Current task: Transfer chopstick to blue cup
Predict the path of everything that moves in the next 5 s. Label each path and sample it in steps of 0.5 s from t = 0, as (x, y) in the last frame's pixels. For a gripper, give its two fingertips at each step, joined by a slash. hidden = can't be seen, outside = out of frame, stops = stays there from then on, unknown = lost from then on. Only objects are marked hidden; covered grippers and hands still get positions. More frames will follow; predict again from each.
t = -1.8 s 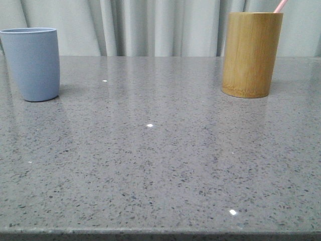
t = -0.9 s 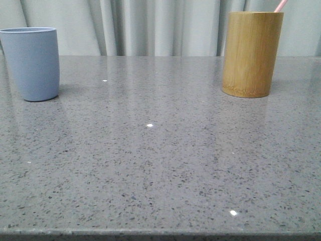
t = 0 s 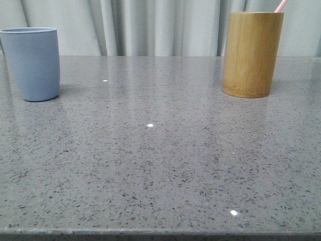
blue cup: (33, 64) (33, 64) (33, 64) (33, 64) (33, 64) (33, 64) (50, 44) (124, 45) (164, 68) (166, 69) (167, 70)
black gripper: outside outside outside outside (0, 24)/(21, 22) (5, 43)/(20, 40) (22, 20)/(30, 18) (99, 19)/(108, 17) (141, 44)/(150, 42) (126, 45)/(167, 39) outside

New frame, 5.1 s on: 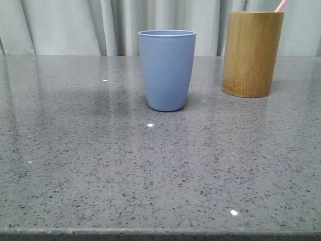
pink chopstick: (278, 11) (278, 11) (278, 11) (278, 11) (278, 11) (276, 11) (275, 8) (275, 6) hidden (169, 11) (176, 24)

